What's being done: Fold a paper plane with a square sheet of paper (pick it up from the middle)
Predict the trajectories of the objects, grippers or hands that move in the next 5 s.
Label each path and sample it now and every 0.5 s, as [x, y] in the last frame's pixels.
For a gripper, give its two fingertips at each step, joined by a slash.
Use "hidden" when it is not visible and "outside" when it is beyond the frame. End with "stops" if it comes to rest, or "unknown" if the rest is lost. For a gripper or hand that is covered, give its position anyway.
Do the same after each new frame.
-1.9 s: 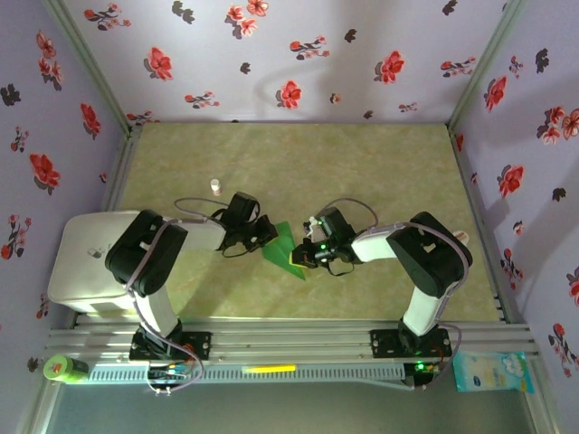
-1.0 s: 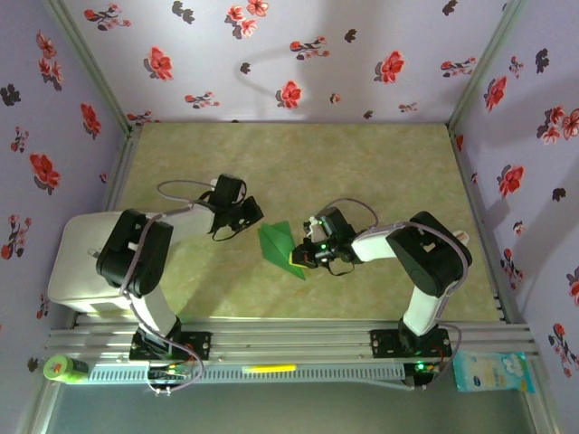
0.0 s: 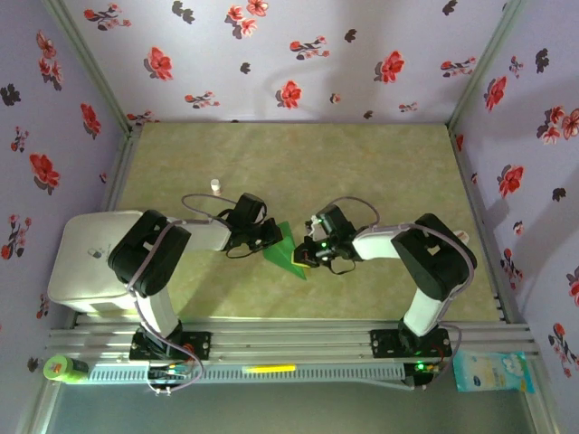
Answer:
robot's left gripper: [280, 238]/[281, 238] [280, 238]/[281, 237] [280, 238]/[280, 238] [279, 238]/[280, 238] [279, 238]/[279, 237] [279, 237]/[280, 237] [289, 236]/[290, 236] [283, 241]/[283, 241] [263, 226]/[263, 226] [254, 220]/[256, 219] [271, 217]/[274, 215]
robot's right gripper: [293, 261]/[293, 261] [282, 254]/[282, 254] [291, 264]/[291, 264] [306, 281]/[306, 281] [295, 259]/[295, 259] stops

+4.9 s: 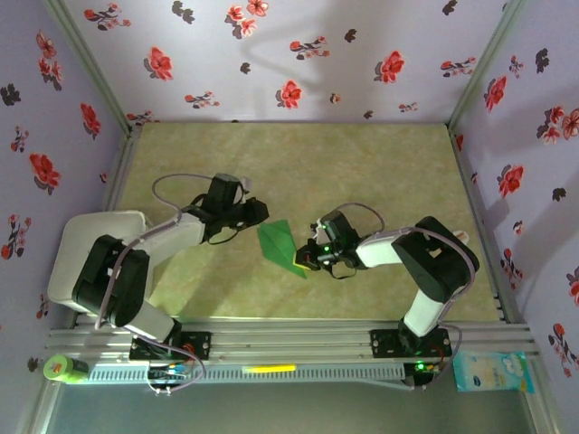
green folded paper: [280, 246] [280, 247] [281, 248] [281, 248] [281, 248] [281, 248] [281, 248] [281, 248] [282, 248] [307, 228] [323, 215]
robot's left gripper: [265, 214]/[268, 213] [284, 236]/[287, 236] [281, 241]/[283, 240] [280, 240]/[282, 239] [280, 240]/[282, 239] [280, 239]/[282, 239] [280, 239]/[282, 239] [280, 239]/[282, 238] [278, 234]/[284, 231] [264, 207]/[272, 204] [246, 211]/[256, 208]
robot's right gripper: [295, 262]/[295, 262] [295, 262]/[295, 262] [304, 263]/[309, 266] [306, 278]/[312, 282] [304, 278]/[310, 282] [303, 271]/[309, 275] [301, 267]/[306, 271] [300, 265]/[304, 268] [303, 266]/[303, 266] [321, 248]/[321, 248] [343, 240]/[343, 240]

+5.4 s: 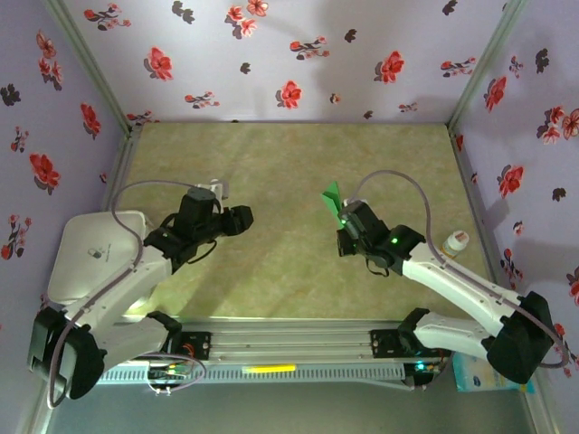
green folded paper: [336, 205] [340, 203] [329, 214] [307, 235] [306, 240] [307, 240] [305, 241] [300, 244] stops
robot's left gripper: [236, 215]/[250, 212] [212, 216]/[242, 213] [204, 218]/[234, 214] [201, 218]/[232, 214] [217, 223]/[241, 219] [225, 224]/[245, 219] [232, 225]/[252, 220] [254, 226]/[263, 223] [281, 230]/[285, 228] [290, 235]/[292, 234] [289, 239]/[291, 238]
robot's right gripper: [348, 234]/[348, 234] [356, 230]/[356, 230] [336, 239]/[336, 239] [306, 268]/[311, 262] [317, 244]/[322, 244] [312, 252]/[314, 253] [309, 256]/[310, 257] [300, 260]/[301, 261] [296, 260]/[296, 261] [295, 260]/[296, 261] [294, 252]/[300, 256]

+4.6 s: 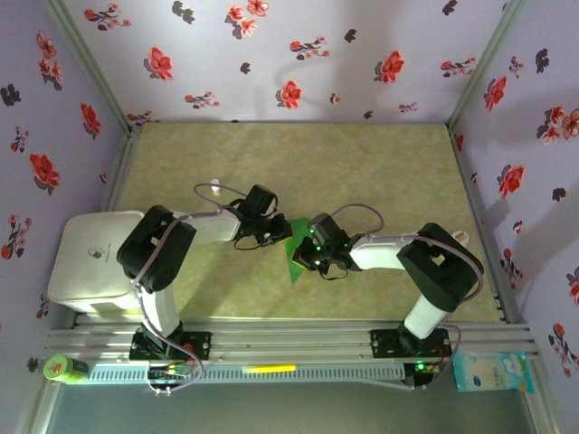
robot's right gripper: [295, 260]/[296, 261] [300, 247]/[307, 252] [317, 247]/[324, 253] [316, 250]/[322, 256] [313, 249]/[319, 254] [315, 252]/[321, 257] [311, 247]/[316, 252] [309, 247]/[314, 252] [311, 245]/[314, 248] stops

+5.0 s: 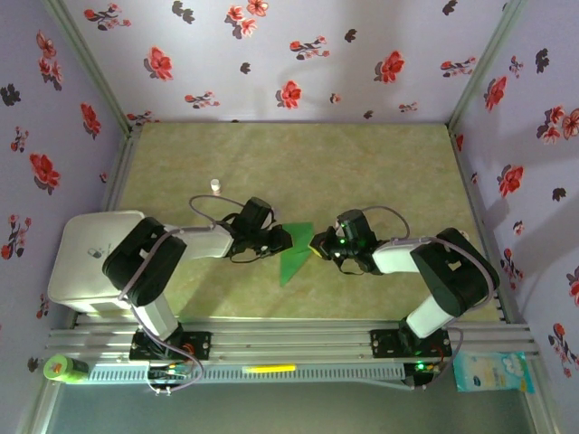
robot's left gripper: [290, 246]/[292, 245] [287, 249]/[289, 248] [288, 249]/[289, 248] [285, 248]/[290, 246] [286, 243]/[297, 245] [293, 257]/[305, 264] [289, 260]/[301, 267] [289, 259]/[299, 266] [290, 260]/[295, 265] [291, 262]/[293, 263] [294, 262]/[295, 262]
robot's right gripper: [310, 245]/[310, 245] [308, 241]/[311, 245] [305, 236]/[309, 241] [308, 240]/[308, 240] [315, 235]/[315, 235] [315, 235]/[315, 235] [315, 235]/[315, 235] [315, 235]/[315, 235] [315, 235]/[315, 235] [314, 234]/[315, 236] [337, 228]/[343, 235]

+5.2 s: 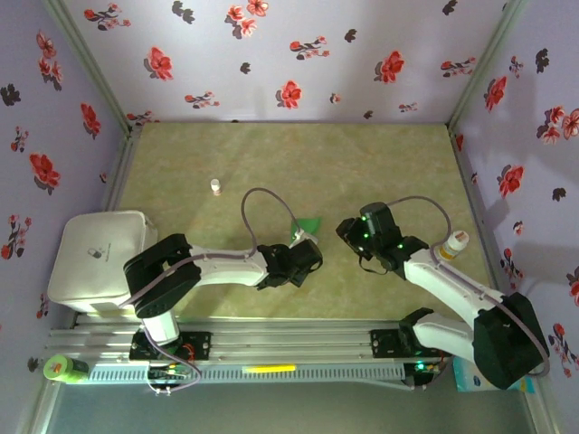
robot's right gripper: [341, 229]/[349, 236] [342, 234]/[349, 241] [332, 232]/[339, 238] [324, 233]/[329, 237] [314, 242]/[315, 243] [306, 241]/[307, 242] stops

